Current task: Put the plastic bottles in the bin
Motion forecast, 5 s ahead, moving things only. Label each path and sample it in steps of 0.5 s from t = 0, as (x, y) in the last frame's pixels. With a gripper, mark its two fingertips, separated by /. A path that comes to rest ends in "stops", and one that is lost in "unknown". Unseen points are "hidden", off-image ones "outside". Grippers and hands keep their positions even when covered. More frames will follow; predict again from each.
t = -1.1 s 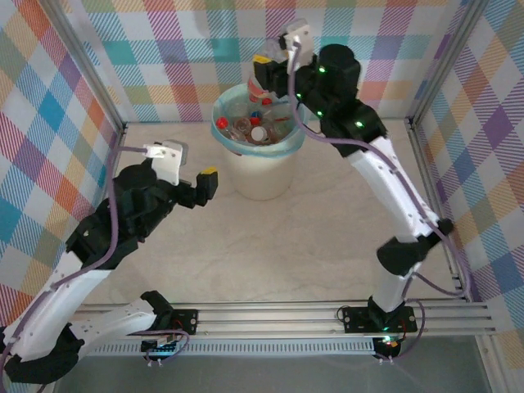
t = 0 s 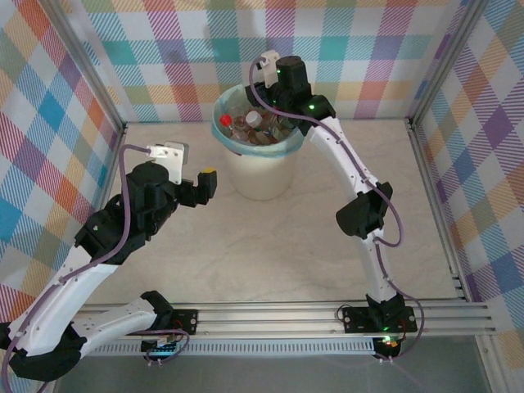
clear plastic bottle with red label: (256, 111) (256, 112) (256, 113) (256, 113) (256, 114) (257, 114) (257, 115) (257, 120) (258, 124) stops
robot's left gripper: (172, 162)/(209, 169) (173, 164)/(209, 170) (174, 168)/(210, 173) (174, 170)/(209, 174) (174, 170)/(209, 173) (176, 171)/(211, 173) (178, 173)/(212, 174) (178, 178)/(212, 178) (180, 178)/(214, 178) (181, 176)/(214, 176) (166, 172)/(201, 170)
robot's right gripper: (250, 89)/(266, 82) (249, 92)/(265, 85) (248, 94)/(263, 88) (248, 91)/(264, 85) (241, 96)/(265, 87) (250, 73)/(256, 71) (257, 72)/(263, 71) (254, 101)/(261, 100) (252, 100)/(259, 99) (250, 102)/(264, 99) (270, 74)/(292, 71)

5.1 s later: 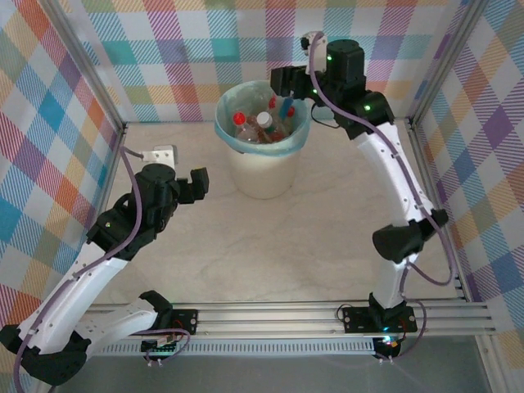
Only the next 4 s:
robot's left gripper: (162, 171)/(198, 169) (139, 180)/(177, 172) (137, 206)/(169, 194) (150, 205)/(179, 195) (164, 199)/(192, 196) (166, 194)/(193, 193) (172, 195)/(199, 195) stops
robot's right gripper: (273, 74)/(296, 71) (302, 107)/(327, 103) (348, 152)/(380, 151) (359, 185)/(387, 188) (344, 178)/(369, 178) (339, 189)/(364, 185) (344, 192)/(369, 190) stops

